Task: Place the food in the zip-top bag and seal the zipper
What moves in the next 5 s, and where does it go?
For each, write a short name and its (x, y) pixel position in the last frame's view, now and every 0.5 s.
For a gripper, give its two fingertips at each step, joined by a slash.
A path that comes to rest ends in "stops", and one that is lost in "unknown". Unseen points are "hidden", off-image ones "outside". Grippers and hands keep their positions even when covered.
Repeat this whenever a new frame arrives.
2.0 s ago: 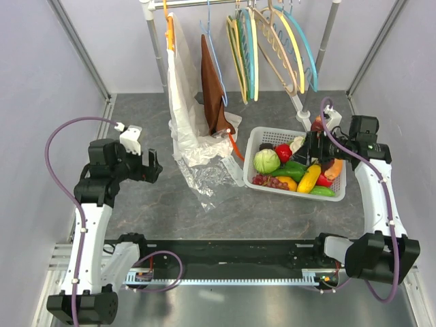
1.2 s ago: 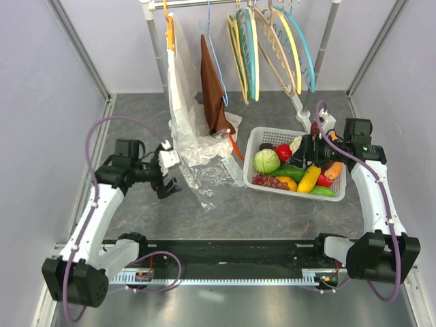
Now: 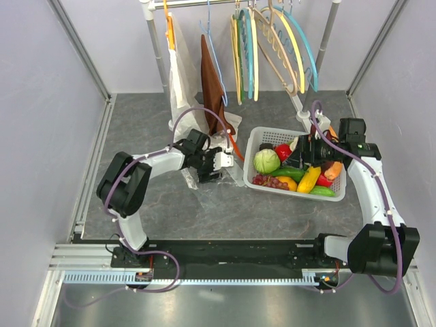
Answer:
clear zip-top bag with orange zipper: (211, 172) (211, 173) (206, 182) (207, 184) (205, 184) (202, 184) (200, 191) (197, 192) (199, 188) (202, 182) (204, 178)
robot's left gripper: (216, 165)/(216, 181) (216, 176)/(216, 176) (203, 175)/(203, 175) (188, 165)/(191, 180) (175, 163)/(182, 173) (177, 171)/(177, 171) (173, 185)/(173, 185) (180, 170)/(180, 170) (185, 154)/(185, 154) (187, 150)/(187, 150) (188, 150)/(188, 150)
robot's right gripper: (284, 163)/(298, 160) (283, 163)/(297, 160) (280, 162)/(293, 158) (268, 166)/(279, 161) (268, 165)/(280, 160) (269, 165)/(280, 159) (270, 171)/(280, 158) (253, 183)/(259, 165) (237, 203)/(241, 180) (223, 207)/(223, 197) (216, 203)/(222, 180)

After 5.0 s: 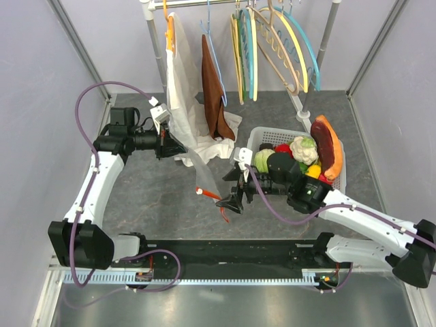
clear zip-top bag with orange zipper: (204, 178) (204, 178) (205, 178) (201, 181) (202, 181) (206, 177) (207, 177) (207, 175) (202, 168) (206, 169) (207, 172)
robot's left gripper: (188, 150)/(188, 150) (189, 150)/(189, 150) (189, 150)/(190, 150) (176, 150)/(187, 166) (197, 175)/(206, 185) (208, 177)/(208, 177) (204, 173)/(204, 173) (204, 174)/(204, 174) (192, 170)/(195, 172) (204, 155)/(216, 166) (214, 156)/(223, 161)
robot's right gripper: (216, 203)/(222, 179) (218, 206)/(224, 181) (213, 191)/(213, 191) (213, 175)/(213, 175) (209, 168)/(209, 168) (209, 167)/(209, 167) (212, 168)/(216, 167) (213, 168)/(213, 168) (225, 164)/(225, 164) (220, 165)/(220, 165) (215, 164)/(215, 164)

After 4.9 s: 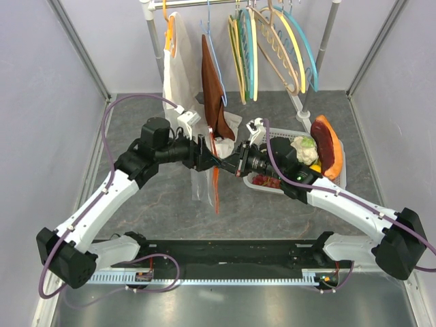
clear zip-top bag with orange zipper: (205, 172) (211, 172) (210, 176) (210, 178) (207, 179) (204, 179) stops
robot's left gripper: (211, 155)/(221, 161) (215, 157)/(218, 158) (205, 159)/(205, 159) (195, 164)/(195, 164) (199, 160)/(199, 160) (200, 159)/(200, 159) (201, 159)/(201, 159) (201, 160)/(201, 160) stops
robot's right gripper: (216, 164)/(216, 164) (216, 165)/(216, 165) (223, 162)/(223, 162) (238, 164)/(241, 164) (246, 165)/(266, 155) (273, 176)/(290, 161) (291, 164)/(312, 154) (279, 160)/(297, 149) (268, 169)/(282, 154) (264, 171)/(275, 155) (267, 166)/(272, 158)

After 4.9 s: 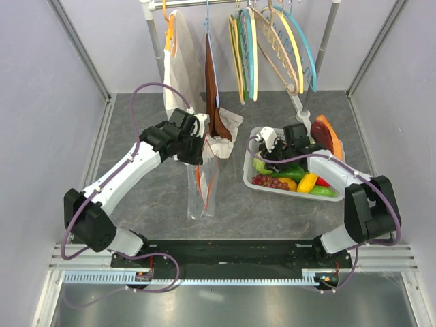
clear zip-top bag with orange zipper: (202, 181) (202, 181) (201, 182) (199, 185) (198, 187) (198, 185) (198, 185) (198, 188) (202, 183) (206, 178) (206, 178)
pale green cabbage: (265, 163) (258, 154) (228, 154) (214, 166) (213, 175) (211, 175) (210, 176) (216, 177) (209, 184) (203, 190) (203, 190)
long green chili pepper: (284, 173) (277, 168) (274, 166) hidden hidden hidden hidden hidden hidden (273, 166) hidden
robot's right gripper: (267, 166)/(272, 159) (260, 156)/(267, 147) (232, 159)/(235, 150) (212, 174)/(214, 162) (215, 180)/(217, 168) (217, 179)/(221, 168) (214, 180)/(219, 170) (215, 178)/(223, 168) (212, 183)/(222, 163) (242, 172)/(253, 157) (276, 178)/(285, 168)

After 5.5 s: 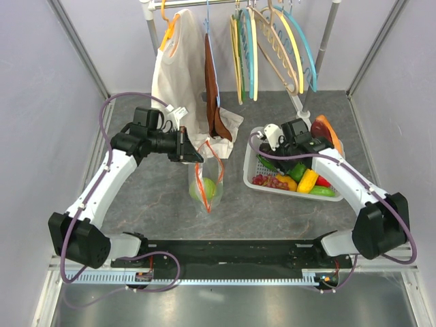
dark purple round fruit: (266, 149) hidden hidden hidden hidden hidden hidden (262, 163) (224, 166) (217, 172) (217, 179)
robot's right gripper: (276, 170)/(286, 159) (267, 163)/(275, 149) (267, 162)/(272, 146) (266, 158)/(270, 146) (264, 158)/(269, 143) (262, 160)/(267, 145) (262, 157)/(266, 145) (264, 164)/(269, 152) (224, 175)/(226, 160) (209, 184)/(210, 169) (214, 184)/(219, 161)

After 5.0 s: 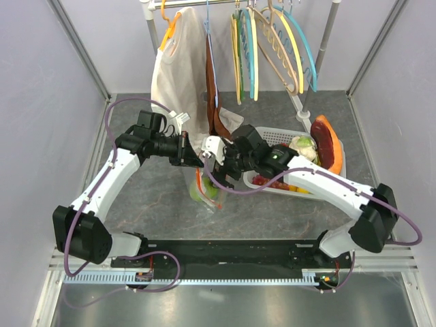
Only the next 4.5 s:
long green chili pepper: hidden hidden (270, 163) (270, 162) (269, 161) (270, 162) (272, 163) (268, 171) (251, 180) (229, 182)
robot's right gripper: (214, 184)/(219, 161) (259, 181)/(266, 162) (269, 176)/(275, 164) (263, 163)/(268, 152) (265, 165)/(270, 154) (268, 171)/(272, 161) (269, 164)/(272, 159) (268, 174)/(270, 168) (255, 196)/(255, 190) (231, 190)/(232, 184)

